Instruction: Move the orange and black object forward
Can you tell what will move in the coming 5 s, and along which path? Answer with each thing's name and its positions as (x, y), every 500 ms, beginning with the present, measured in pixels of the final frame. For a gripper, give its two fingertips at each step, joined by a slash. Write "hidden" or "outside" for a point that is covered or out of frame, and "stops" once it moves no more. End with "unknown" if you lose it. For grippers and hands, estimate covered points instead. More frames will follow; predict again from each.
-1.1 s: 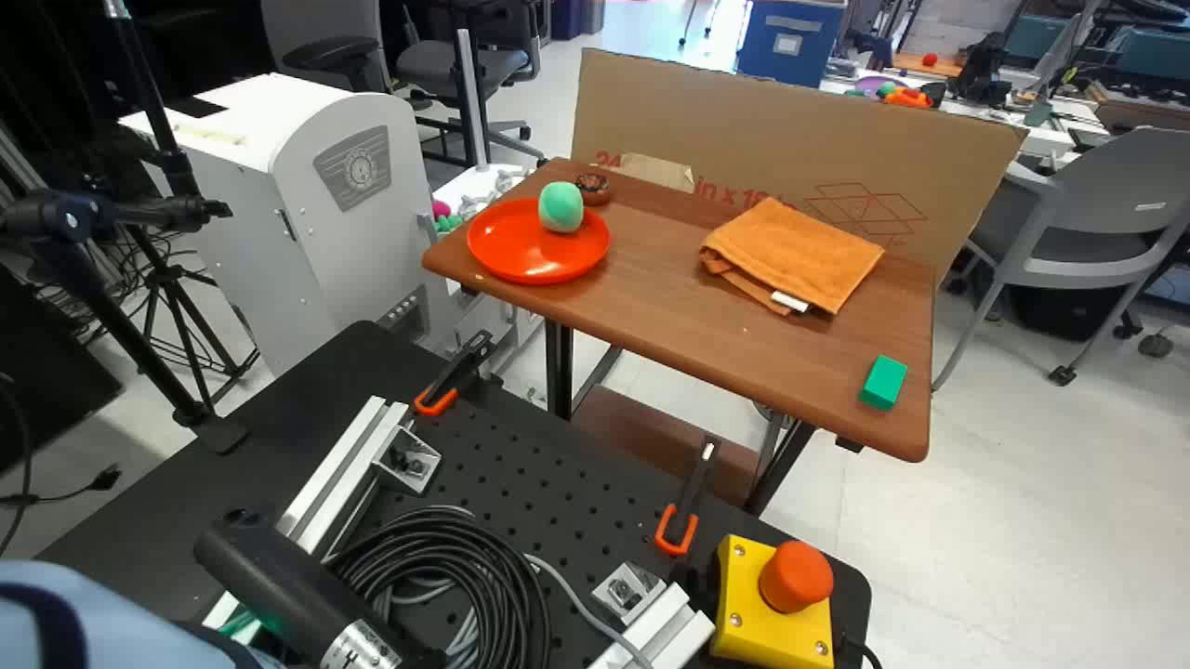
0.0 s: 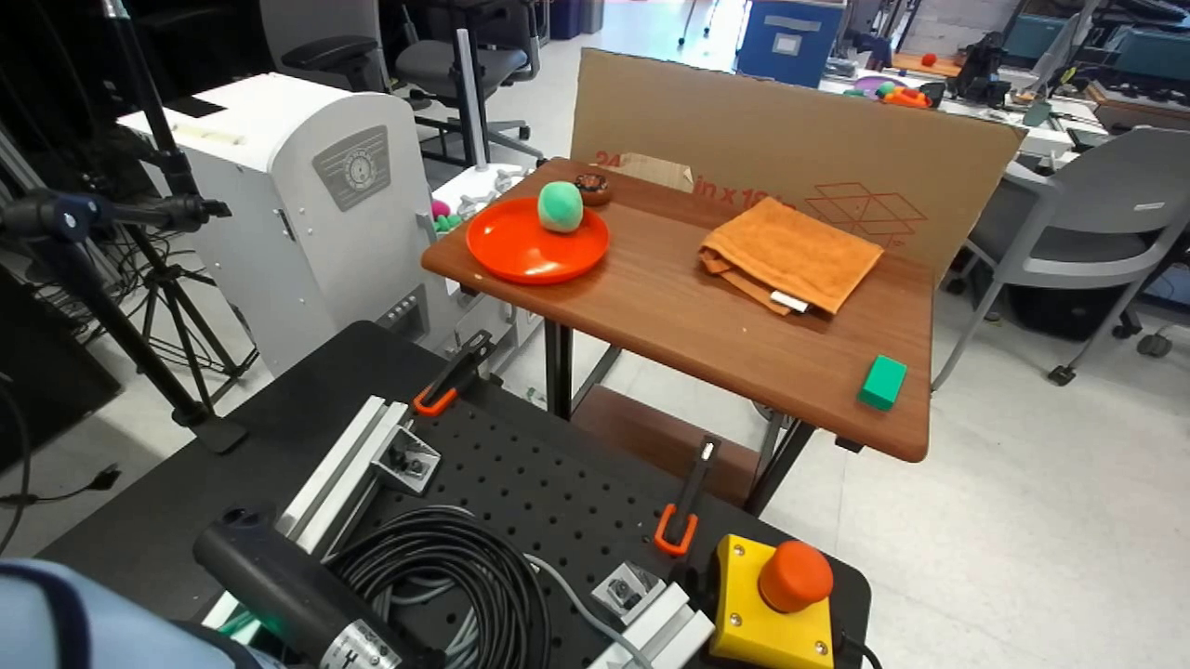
orange and black toy donut: (591, 188) (591, 188) (591, 188) (591, 188) (591, 187) (591, 182) (591, 178) (600, 153) (637, 163) (646, 232) (663, 301)
gripper: outside (629, 70)/(563, 56) (625, 133)/(567, 119) (620, 169)/(566, 158) (623, 190)/(571, 181) (610, 199)/(561, 191) (607, 193)/(573, 188) (618, 161)/(582, 157) (659, 173)/(619, 168) (669, 246)/(624, 239) (687, 317)/(640, 310)

